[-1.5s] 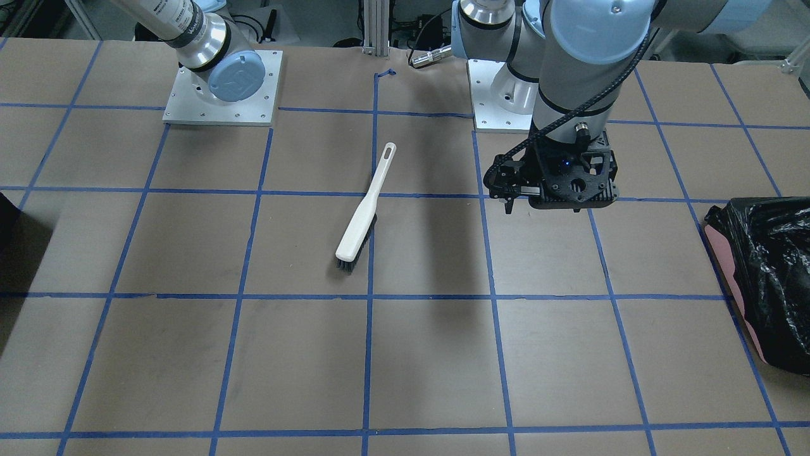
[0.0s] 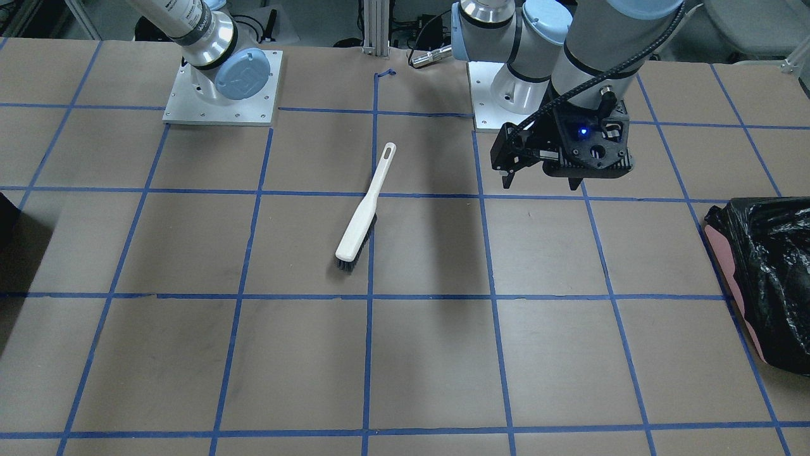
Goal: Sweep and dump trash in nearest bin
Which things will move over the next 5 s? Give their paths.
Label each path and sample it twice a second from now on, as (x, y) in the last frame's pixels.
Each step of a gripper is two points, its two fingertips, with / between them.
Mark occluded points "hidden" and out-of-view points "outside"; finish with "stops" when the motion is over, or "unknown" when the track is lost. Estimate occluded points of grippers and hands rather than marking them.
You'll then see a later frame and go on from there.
white plastic dustpan: hidden hidden hidden hidden hidden hidden (122, 418) (233, 400) (279, 380) (325, 360) (360, 347)
robot's left gripper: (569, 186)/(508, 185) (569, 179)/(509, 179) (585, 184)/(524, 182) (586, 181)/(525, 178) (587, 180)/(526, 176) (594, 179)/(533, 175) (593, 179)/(533, 175) stops
robot's right gripper: outside outside outside outside outside outside (87, 326)/(57, 335) (262, 293)/(241, 295) (340, 272)/(321, 272) (363, 257)/(345, 257) (365, 260)/(347, 261)

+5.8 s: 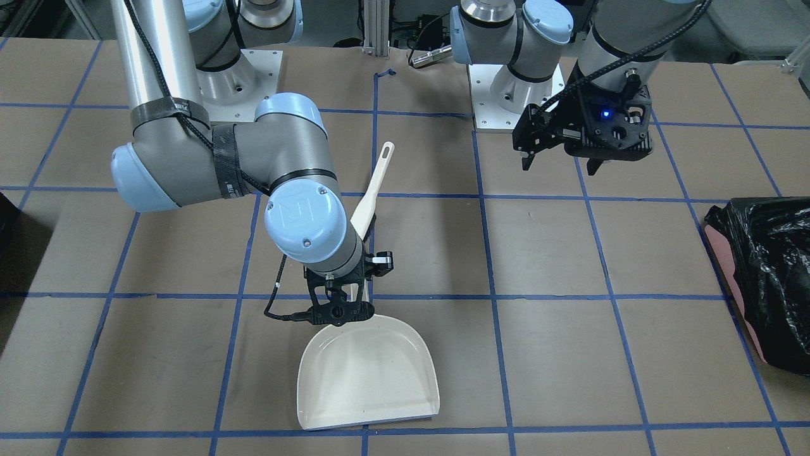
robot's right gripper: (367, 275)/(350, 276) (366, 277)/(348, 278) (367, 276)/(350, 277) (367, 277)/(349, 276) (372, 277)/(343, 277) (376, 265)/(324, 268) (314, 232)/(252, 234) (207, 187)/(138, 186) (200, 155)/(133, 151) (213, 153)/(152, 146) (213, 152)/(153, 143)

